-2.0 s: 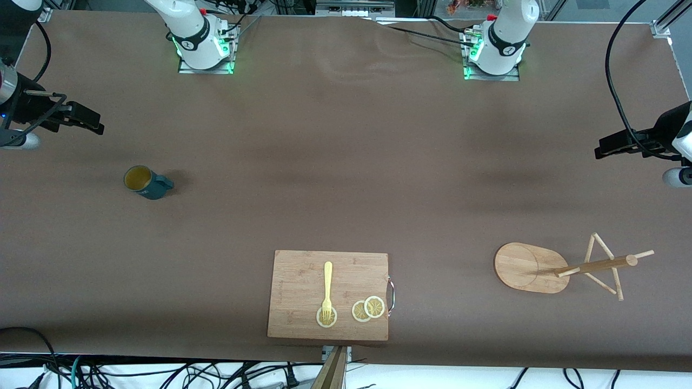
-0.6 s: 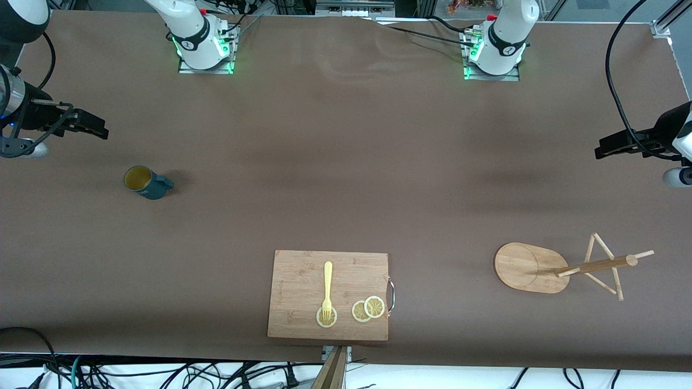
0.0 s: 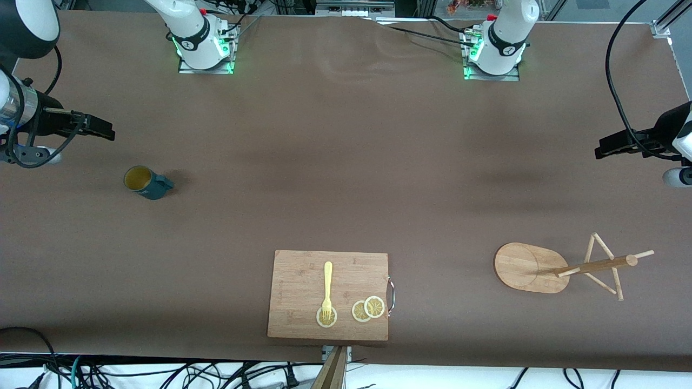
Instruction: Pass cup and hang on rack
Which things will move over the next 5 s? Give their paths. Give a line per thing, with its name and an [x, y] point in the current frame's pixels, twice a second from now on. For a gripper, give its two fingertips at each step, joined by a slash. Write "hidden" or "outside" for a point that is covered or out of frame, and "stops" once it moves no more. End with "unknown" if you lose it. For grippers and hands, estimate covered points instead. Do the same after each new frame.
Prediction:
teal cup with yellow interior: [147, 183] [147, 183] [147, 183] [148, 183] [149, 183] [179, 180] [221, 176] [263, 174] [307, 177] [351, 181] [377, 183]
robot's left gripper: [598, 154]/[640, 152] [597, 154]/[640, 152] [598, 154]/[640, 152] [599, 154]/[641, 152] [598, 154]/[640, 152] [598, 154]/[640, 152] [597, 154]/[640, 152] [600, 154]/[643, 152] [598, 155]/[640, 153] [589, 155]/[630, 154] [567, 143]/[601, 160]
robot's right gripper: [72, 134]/[111, 136] [69, 154]/[105, 156] [88, 169]/[120, 169] [108, 178]/[138, 178] [130, 182]/[138, 182] [136, 184]/[138, 184] [163, 180]/[165, 180] [262, 172]/[263, 172] [349, 178]/[351, 178] [363, 178]/[367, 179] [345, 176]/[370, 184]

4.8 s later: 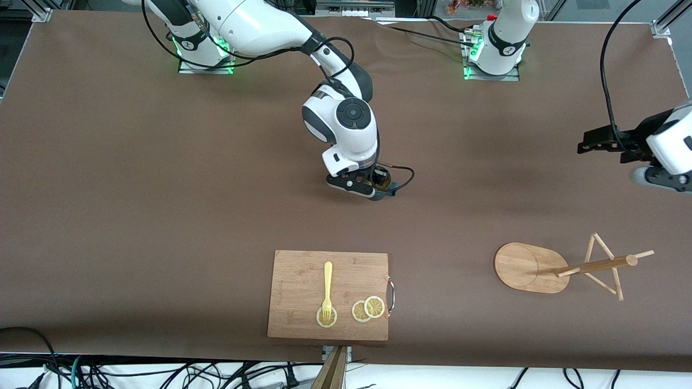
robot's left gripper: [580, 149]/[620, 157] [545, 135]/[566, 163] [502, 142]/[505, 175] [472, 146]/[472, 178] [454, 152]/[454, 183] [430, 163]/[432, 192] [411, 170]/[413, 197] [401, 176]/[404, 202] [394, 175]/[396, 201] [387, 174]/[388, 195] [387, 183]/[387, 189]
robot's right gripper: [355, 180]/[372, 185] [308, 166]/[340, 175] [207, 159]/[245, 166] [108, 162]/[150, 162] [76, 162]/[115, 162] [61, 149]/[101, 149] [67, 143]/[106, 144] [69, 138]/[108, 138] stops

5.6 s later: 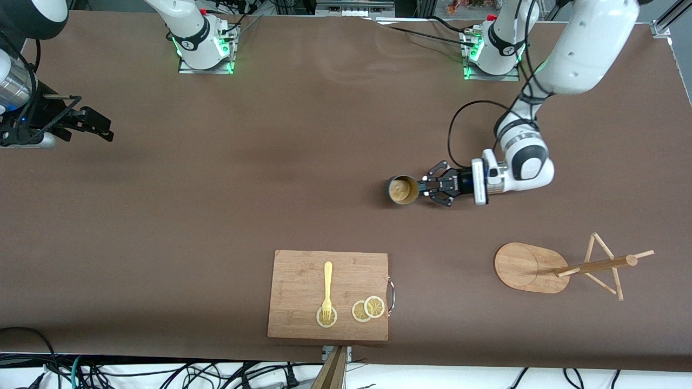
teal cup with yellow interior: [403, 190] [457, 169] [498, 158] [538, 165] [562, 178] [572, 193] [582, 209] [591, 224] [591, 231] [592, 237] [588, 242]
robot's left gripper: [413, 185]/[414, 191] [469, 162]/[468, 169] [509, 151]/[508, 158] [549, 154]/[546, 159] [573, 166]/[567, 169] [588, 183]/[580, 185] [595, 198]/[587, 200] [599, 210]/[591, 211] [598, 217]/[590, 219] [599, 223]/[591, 224] [600, 222]/[579, 225]

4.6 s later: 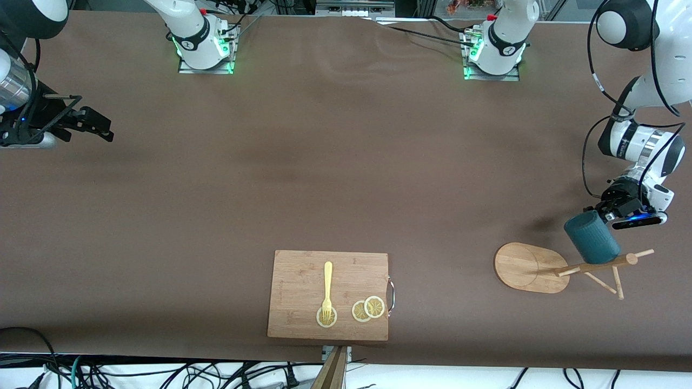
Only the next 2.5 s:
robot's left gripper: [599, 223]/[590, 225] [599, 218]/[576, 222] [591, 183]/[570, 188] [591, 151]/[591, 158] [583, 151]/[607, 154] [588, 158]/[628, 164]

